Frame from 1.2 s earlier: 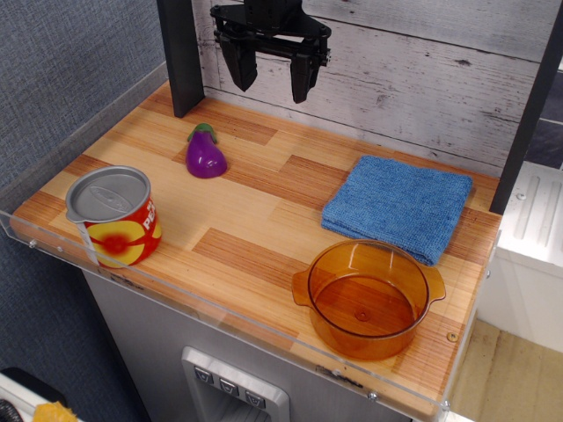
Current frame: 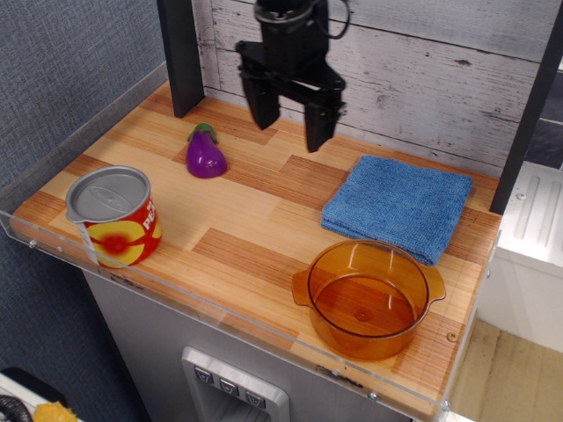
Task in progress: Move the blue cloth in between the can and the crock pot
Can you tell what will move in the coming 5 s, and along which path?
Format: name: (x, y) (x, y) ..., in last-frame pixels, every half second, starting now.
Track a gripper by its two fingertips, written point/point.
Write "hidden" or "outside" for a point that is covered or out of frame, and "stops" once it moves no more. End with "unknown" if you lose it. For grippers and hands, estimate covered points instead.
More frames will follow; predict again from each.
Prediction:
blue cloth: (398, 207) (398, 207) (398, 207) (394, 206) (389, 204) (324, 197) (286, 207) (268, 226) (250, 238) (230, 251) (218, 258)
black robot gripper: (264, 128)/(314, 151) (315, 160)/(348, 175) (366, 191)/(382, 198) (384, 203)/(393, 207) (379, 202)/(388, 206) (315, 196)/(324, 199) (278, 207)/(286, 211) (260, 224)/(269, 229) (241, 236)/(251, 240) (221, 248)/(230, 252) (210, 245)/(221, 251)

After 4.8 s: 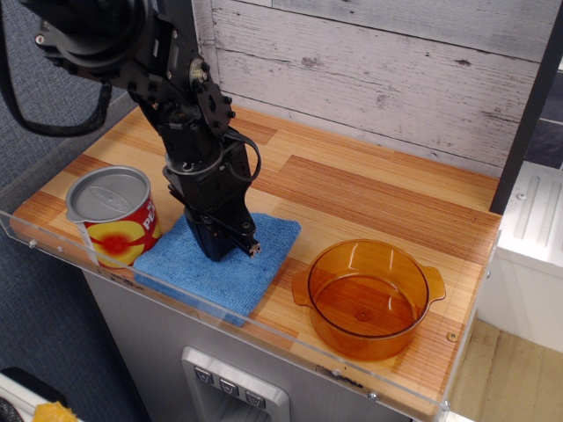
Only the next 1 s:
black robot gripper: (208, 257)/(217, 261) (213, 227)/(228, 235) (196, 186)/(238, 215)

